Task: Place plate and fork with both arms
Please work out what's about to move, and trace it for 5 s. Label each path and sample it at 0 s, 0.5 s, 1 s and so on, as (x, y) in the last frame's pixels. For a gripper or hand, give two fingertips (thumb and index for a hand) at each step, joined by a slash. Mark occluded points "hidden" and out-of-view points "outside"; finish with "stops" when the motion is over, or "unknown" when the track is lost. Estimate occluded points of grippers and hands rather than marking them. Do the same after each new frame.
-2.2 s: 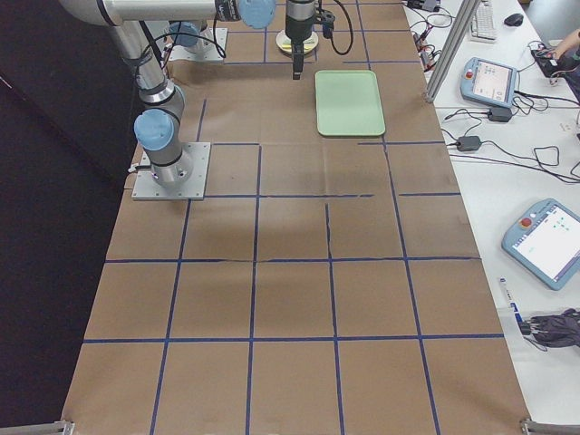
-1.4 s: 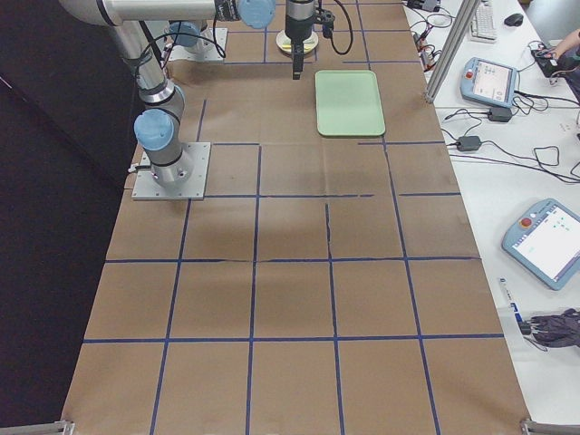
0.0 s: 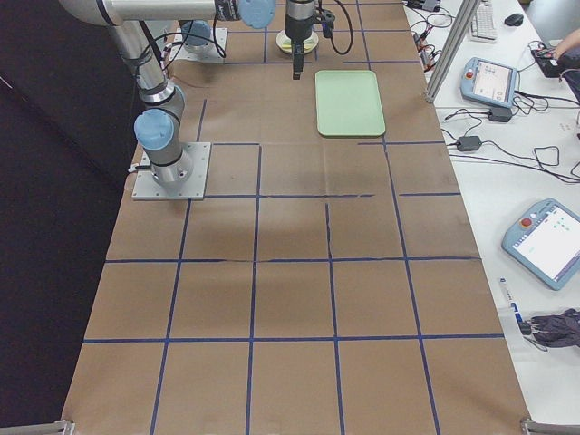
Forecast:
cream round plate: (297, 41) (297, 41) (297, 41) (297, 41) (297, 41) (297, 41) (297, 41) (298, 41) (301, 42) (308, 41) (324, 58)
yellow plastic fork: (298, 44) (298, 44) (298, 44) (298, 44) (298, 44) (298, 44) (298, 44) (298, 44) (302, 45) (310, 46) (325, 63)
pale green spoon: (298, 39) (298, 39) (298, 39) (298, 39) (298, 39) (298, 39) (298, 39) (298, 39) (302, 40) (309, 40) (325, 57)
robot's left gripper: outside outside/(293, 1) (294, 6)/(295, 13) (298, 16)/(300, 21) (298, 21)/(300, 26) (297, 24)/(300, 29) (298, 29)/(299, 31) (298, 30)/(299, 31) (299, 29)/(299, 29) (307, 29)/(307, 29) (328, 40)/(328, 41)

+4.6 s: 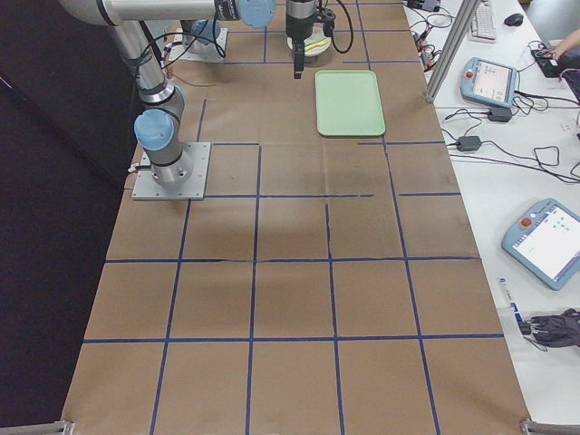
cream round plate: (309, 41) (326, 60) (343, 79) (350, 89) stops
yellow plastic fork: (311, 46) (327, 65) (344, 84) (351, 93) stops
pale green spoon: (310, 40) (327, 59) (343, 79) (351, 88) stops
robot's left gripper: (309, 29)/(309, 29) (331, 43)/(331, 43) (348, 66)/(348, 66) (353, 79)/(353, 79) (350, 80)/(350, 80) (349, 78)/(349, 80) (351, 70)/(350, 76) (343, 41)/(342, 50) outside/(312, 9) outside outside
robot's right gripper: (297, 60)/(297, 78) (297, 61)/(297, 79) (297, 61)/(297, 79) (297, 61)/(297, 79) (297, 61)/(297, 79) (297, 61)/(297, 79) (297, 61)/(297, 79) (298, 63)/(298, 81) (299, 62)/(300, 80) (309, 65)/(309, 83) (325, 62)/(328, 79)

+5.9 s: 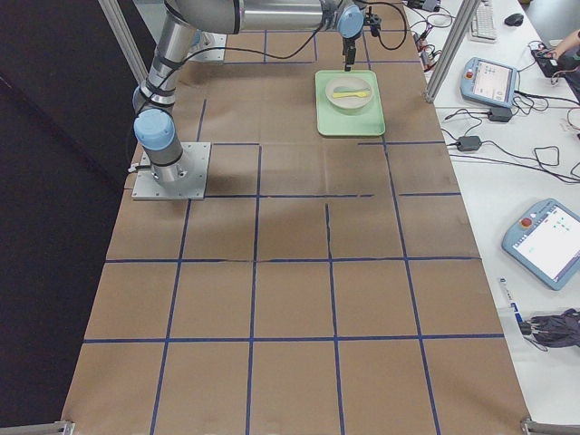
person's hand: (555, 58)/(546, 53) (555, 58)/(546, 53) (555, 58)/(546, 53) (555, 58)/(546, 53) (555, 58)/(546, 53) (555, 58)/(546, 53) (555, 58)/(546, 53) outside outside outside (535, 26)/(527, 17)
robot's right gripper: (346, 57)/(347, 72) (347, 67)/(349, 81) (346, 79)/(347, 88) (346, 85)/(346, 93) (346, 89)/(346, 95) (346, 91)/(347, 98) (347, 92)/(348, 99) (348, 94)/(348, 99) (348, 95)/(349, 97) (350, 88)/(351, 91) (351, 86)/(351, 88)

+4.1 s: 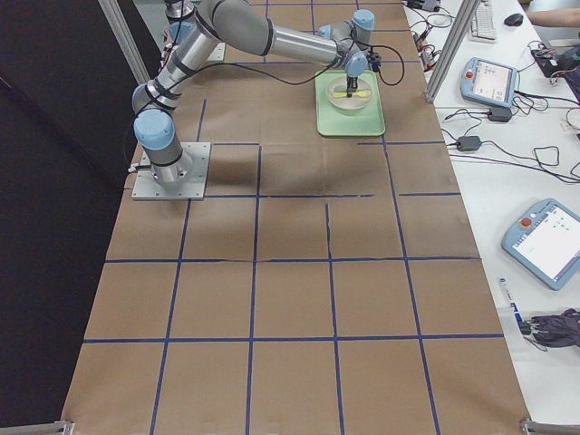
yellow plastic fork: (352, 94) (353, 86) (354, 93) (354, 111) (355, 118) (355, 120) stops
person's hand: outside (535, 26)/(527, 17) outside outside outside outside (574, 34)/(570, 28) stops
robot's right gripper: (349, 94)/(349, 97) (351, 85)/(351, 88) (352, 90)/(352, 93) (352, 111)/(352, 113) (351, 123)/(351, 126) (353, 120)/(353, 127) (352, 101)/(353, 116) (332, 86)/(334, 103) (301, 68)/(302, 86) stops

